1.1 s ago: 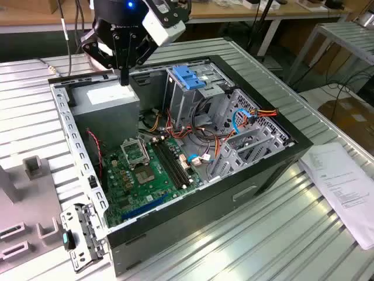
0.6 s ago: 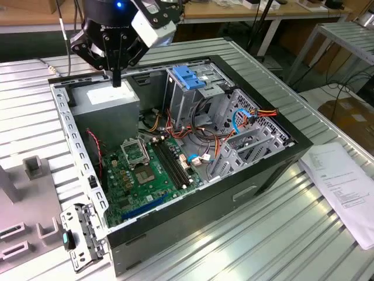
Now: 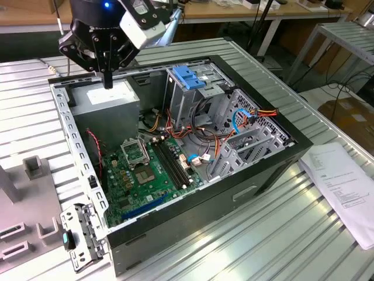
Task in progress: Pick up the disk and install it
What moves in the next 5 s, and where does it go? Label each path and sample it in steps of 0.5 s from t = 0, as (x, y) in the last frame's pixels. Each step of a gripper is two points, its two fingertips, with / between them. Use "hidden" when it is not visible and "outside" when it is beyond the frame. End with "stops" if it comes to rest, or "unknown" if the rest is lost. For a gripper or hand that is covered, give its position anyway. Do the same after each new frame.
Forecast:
gripper: (108, 88)/(108, 88) (99, 90)/(99, 90) (93, 92)/(93, 92) (85, 93)/(84, 94) (76, 95)/(76, 95) (69, 97)/(68, 97) (61, 99)/(60, 99) (53, 101)/(52, 101) (45, 102)/(45, 102) (38, 104)/(38, 104) (30, 105)/(30, 106)

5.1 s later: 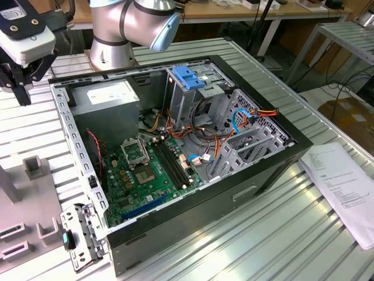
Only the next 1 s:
gripper: (29, 106)/(28, 106) (19, 108)/(18, 108) (15, 109)/(14, 109)

